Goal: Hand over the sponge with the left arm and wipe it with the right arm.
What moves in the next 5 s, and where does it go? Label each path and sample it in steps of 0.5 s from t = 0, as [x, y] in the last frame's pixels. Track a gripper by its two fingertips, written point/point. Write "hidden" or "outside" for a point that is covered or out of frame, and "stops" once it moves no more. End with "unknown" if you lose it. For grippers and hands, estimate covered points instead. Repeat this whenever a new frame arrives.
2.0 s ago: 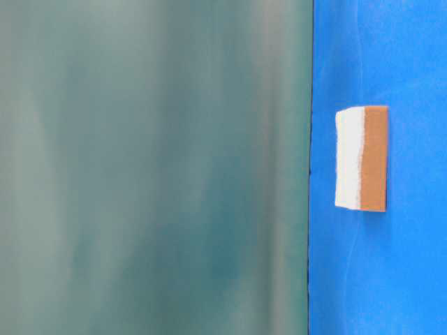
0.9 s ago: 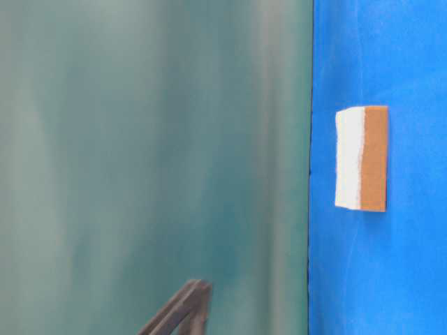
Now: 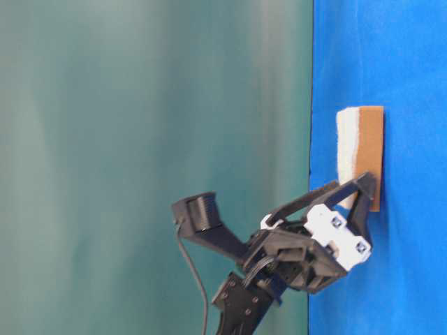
orange and white sponge: [360, 158] [362, 158] [356, 159] [323, 165] [277, 168] [281, 170] [283, 170] [293, 173] [296, 175] [295, 175] [276, 159]
left gripper: [373, 176]/[344, 181] [383, 171]/[351, 181] [373, 173]/[350, 180] [335, 181]/[323, 185] [292, 189]/[284, 190] [297, 192]/[289, 193] [299, 193]/[291, 194] [303, 197]/[294, 197] [305, 196]/[297, 196] [305, 195]/[296, 195] [248, 243]/[226, 225]
right gripper: outside outside outside outside outside [150, 43]/[143, 48] [196, 99]/[188, 106] [283, 147]/[266, 147] [297, 153]/[288, 151] [297, 151]/[289, 150] [279, 133]/[272, 133]

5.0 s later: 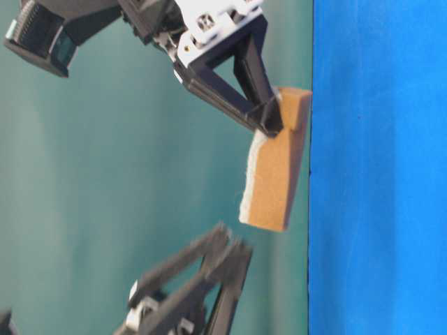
orange and white sponge: [276, 159] [275, 150] [343, 150] [412, 149] [377, 144] [371, 149] [416, 161] [443, 164] [390, 148] hidden hidden
left gripper: [247, 244]/[226, 225] [222, 318]/[204, 288] [224, 319]/[205, 289] [225, 319]/[206, 289] stops
right gripper: [279, 133]/[272, 133] [277, 124]/[270, 124] [346, 127]/[336, 127] [415, 129]/[403, 129] [377, 128]/[369, 128] [374, 132]/[365, 130] [420, 131]/[415, 130] [446, 128]/[446, 129] [390, 126]/[385, 126] [385, 127]/[380, 126] [420, 128]/[417, 128]

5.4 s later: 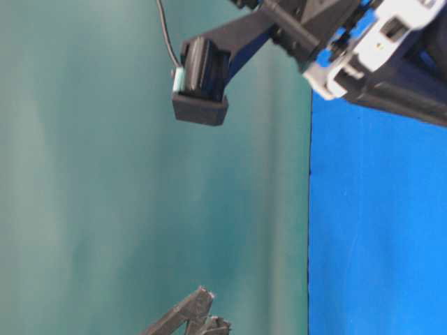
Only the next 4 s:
orange and white sponge: hidden [390, 147] [394, 148] [397, 149] [401, 150] stops
right gripper: [446, 130]/[446, 129] [388, 130]/[379, 128] [397, 130]/[385, 129] [390, 132]/[366, 132] [344, 124]/[316, 127] [278, 106]/[258, 112] [237, 96]/[222, 103] outside outside

